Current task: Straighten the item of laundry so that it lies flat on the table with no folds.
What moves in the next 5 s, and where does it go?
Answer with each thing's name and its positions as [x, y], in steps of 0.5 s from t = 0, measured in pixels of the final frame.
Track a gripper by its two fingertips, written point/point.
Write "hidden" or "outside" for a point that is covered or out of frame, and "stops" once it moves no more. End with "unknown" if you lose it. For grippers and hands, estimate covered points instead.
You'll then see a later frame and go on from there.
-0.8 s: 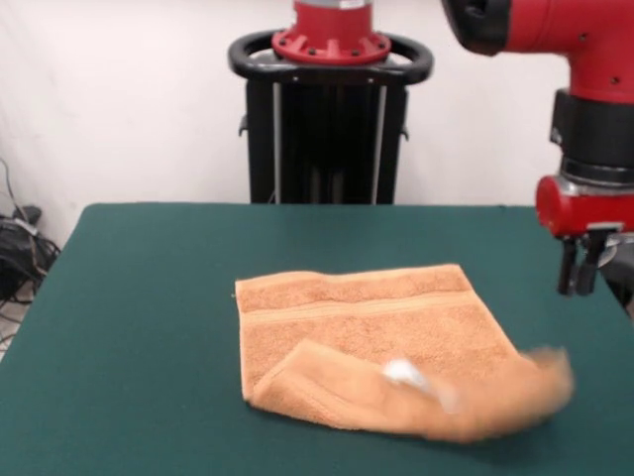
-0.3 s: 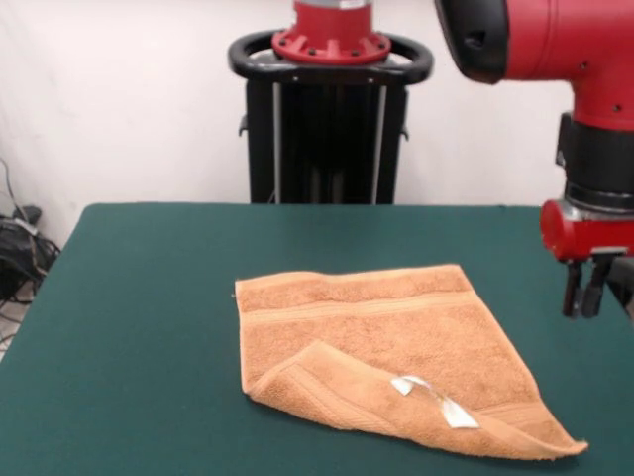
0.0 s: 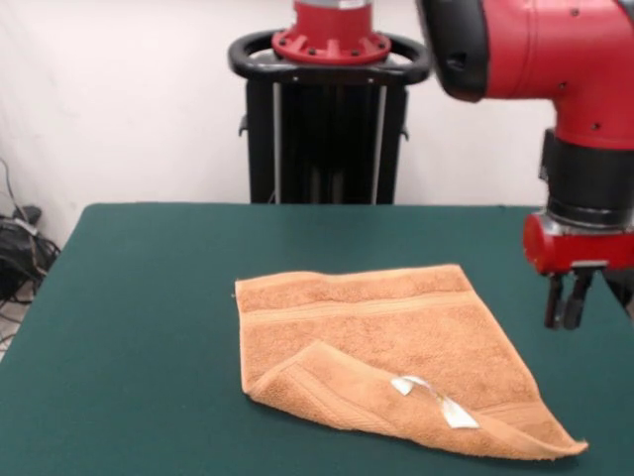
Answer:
gripper: [563, 330]/[563, 330] [461, 341]/[422, 340] [382, 353]/[343, 351] [392, 346]/[355, 348] [390, 344]/[353, 347] [372, 345]/[334, 349] [365, 339]/[329, 344] [363, 329]/[329, 335] [365, 315]/[333, 321] [366, 313]/[337, 320] [379, 323]/[351, 332]

